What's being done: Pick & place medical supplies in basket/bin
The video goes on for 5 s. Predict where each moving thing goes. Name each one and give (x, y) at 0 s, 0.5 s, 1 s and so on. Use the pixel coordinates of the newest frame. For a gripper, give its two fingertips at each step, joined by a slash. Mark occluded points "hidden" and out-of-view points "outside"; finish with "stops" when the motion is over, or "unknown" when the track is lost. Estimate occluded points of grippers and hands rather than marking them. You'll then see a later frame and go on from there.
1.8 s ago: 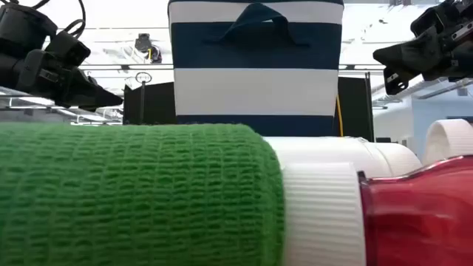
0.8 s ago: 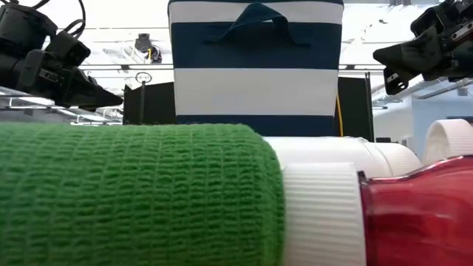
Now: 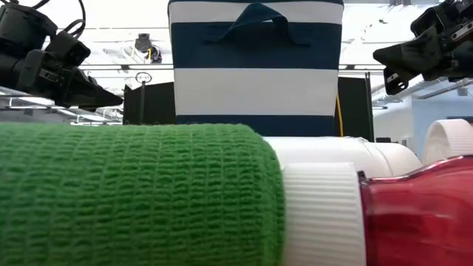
robot's left gripper: (120, 103)/(118, 103) (120, 103)/(118, 103) (120, 103)/(118, 103) (120, 103)/(118, 103) (122, 100)/(120, 99) (127, 65)/(125, 63) (156, 6)/(154, 6) (169, 4)/(166, 8) (188, 68)/(165, 94) (204, 124)/(176, 163) (209, 148)/(201, 157)
robot's right gripper: (377, 64)/(377, 64) (377, 64)/(377, 64) (377, 64)/(377, 64) (377, 64)/(377, 64) (377, 62)/(377, 62) (372, 65)/(372, 65) (372, 65)/(372, 65) (371, 59)/(371, 59) (371, 48)/(371, 48) stops

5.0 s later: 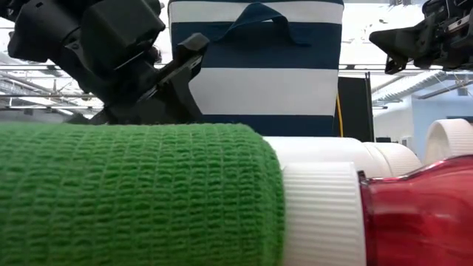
red bottle with white cap: (388, 218) (410, 219) (447, 223) stops
white plastic bottle: (327, 174) (316, 183) (290, 192) (271, 187) (275, 190) (291, 194) (287, 194) (279, 192) (294, 195) (287, 193) (290, 194)
white plastic-wrapped packet: hidden (171, 63) (152, 18) (115, 28) hidden hidden hidden hidden hidden hidden hidden
robot's left gripper: (209, 148)/(201, 157) outside outside outside outside outside (263, 21)/(263, 21) (288, 63)/(288, 63) (286, 102)/(286, 102) (285, 103)/(284, 102) outside

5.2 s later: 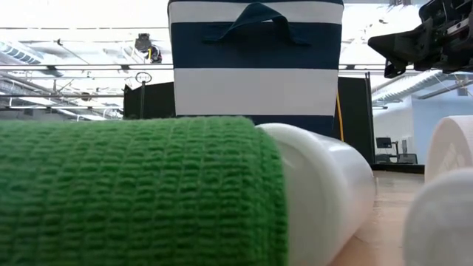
white plastic bottle: (296, 196) (285, 193) (291, 194) stops
robot's left gripper: outside (135, 21)/(135, 20) (128, 64)/(128, 64) (131, 65)/(130, 64) (131, 66)/(129, 65) (130, 69)/(128, 68) (126, 83)/(124, 82) stops
robot's right gripper: (370, 52)/(370, 52) (371, 52)/(371, 52) (371, 57)/(371, 57) outside outside outside outside/(377, 29) outside outside outside outside/(387, 16)

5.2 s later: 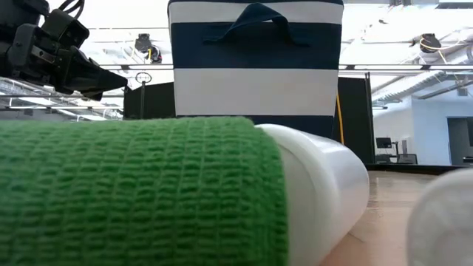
robot's left gripper: (126, 82)/(125, 81) (126, 80)/(125, 79) (129, 66)/(128, 66) (134, 57)/(133, 57) (135, 63)/(134, 64) (135, 64)/(135, 64) (136, 64)/(135, 65) (136, 65)/(136, 65) (137, 68)/(137, 69) (137, 63)/(137, 63) (137, 61)/(137, 62)
robot's right gripper: outside outside outside outside (233, 63)/(233, 65) (231, 121)/(230, 122) (241, 144)/(240, 145) (232, 111)/(234, 112) (251, 14)/(252, 21) outside (355, 9)/(355, 9)

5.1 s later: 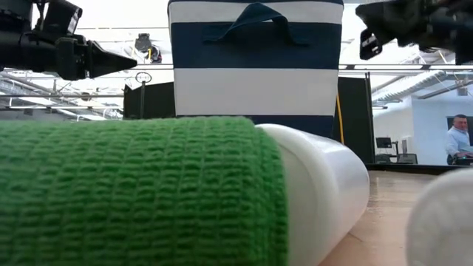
robot's left gripper: (137, 63)/(137, 63) (140, 27)/(138, 27) (100, 2)/outside (82, 101)/outside (91, 185)/outside (34, 193)/outside (117, 58)/(96, 53) (83, 19)/(69, 11) outside (224, 16)/(225, 14) (268, 116)/(268, 115)
robot's right gripper: (356, 12)/(356, 13) (356, 31)/(356, 31) (356, 33)/(356, 33) (354, 36)/(354, 36) (352, 41)/(352, 41) (352, 41)/(352, 41) (352, 41)/(352, 41) (351, 48)/(351, 48) (350, 49)/(350, 49) (349, 50)/(349, 50) (349, 53)/(349, 53)

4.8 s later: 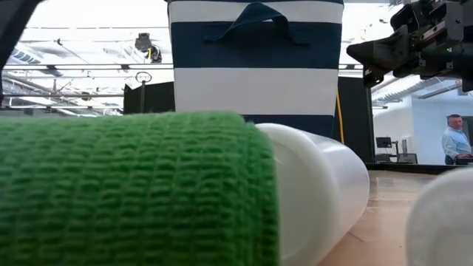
navy and white striped fabric bin: (256, 83) (263, 82) (267, 82) stops
robot's left gripper: (261, 79)/(262, 78) (272, 135)/(273, 134) (267, 131)/(269, 130) (208, 4)/outside (139, 21)/(139, 21) (133, 67)/(133, 67) (133, 79)/(133, 78) (136, 82)/(134, 81) (134, 88)/(133, 87) (131, 95)/(130, 94) (130, 94)/(128, 92)
robot's right gripper: (349, 51)/(349, 51) (349, 53)/(349, 53) (349, 52)/(349, 52) (349, 48)/(349, 48) (349, 48)/(349, 48) (349, 41)/(349, 41) outside outside outside/(268, 17) (405, 74)/(319, 95) (400, 137)/(313, 133)

